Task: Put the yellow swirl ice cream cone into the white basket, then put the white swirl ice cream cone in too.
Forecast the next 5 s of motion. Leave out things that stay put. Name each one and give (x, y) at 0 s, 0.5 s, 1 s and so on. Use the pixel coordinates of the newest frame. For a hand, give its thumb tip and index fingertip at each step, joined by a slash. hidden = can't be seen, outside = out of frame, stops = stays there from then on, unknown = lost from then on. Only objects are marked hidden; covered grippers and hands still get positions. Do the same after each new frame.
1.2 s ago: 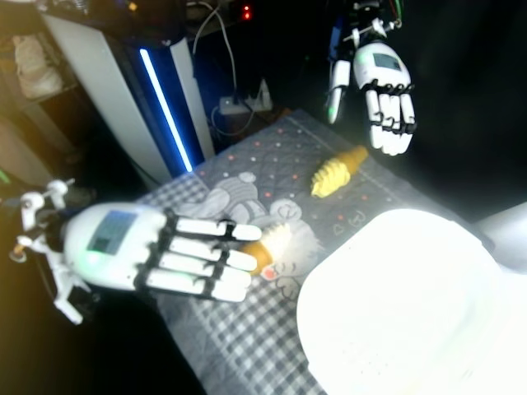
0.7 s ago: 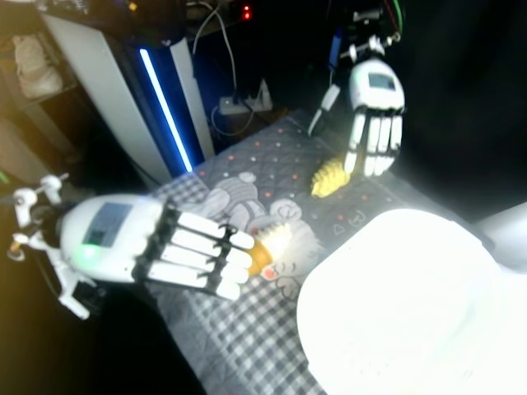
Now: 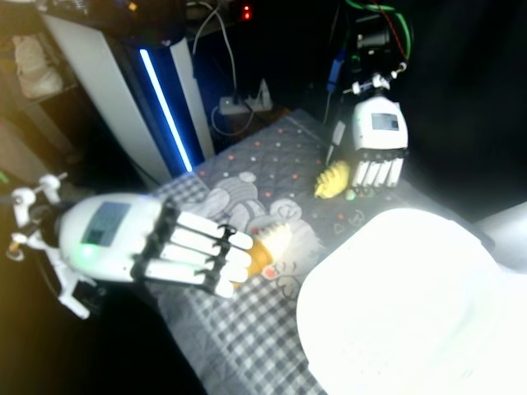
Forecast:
yellow swirl ice cream cone: (343, 174) (368, 175) (409, 216) (396, 269) stops
white swirl ice cream cone: (260, 255) (260, 255) (260, 255) (260, 255) (260, 255) (260, 255) (260, 255) (260, 255) (259, 255) (286, 242) (333, 219)
left robot hand: (189, 221)/(251, 244) (192, 221)/(253, 244) (196, 223)/(257, 245) (194, 217)/(261, 235) (183, 215)/(261, 225) (195, 225)/(272, 238) (216, 224)/(296, 225) (227, 241)/(297, 245) (239, 247)/(288, 250) (264, 234)/(307, 235) (301, 210)/(354, 207)
right robot hand: (328, 163)/(351, 196) (348, 167)/(378, 198) (379, 208)/(433, 239) (367, 225)/(436, 274) (336, 174)/(419, 211) (320, 129)/(392, 139) (326, 111)/(402, 117) (320, 118)/(390, 128) (319, 118)/(392, 128) (318, 118)/(392, 130) (317, 119)/(390, 133)

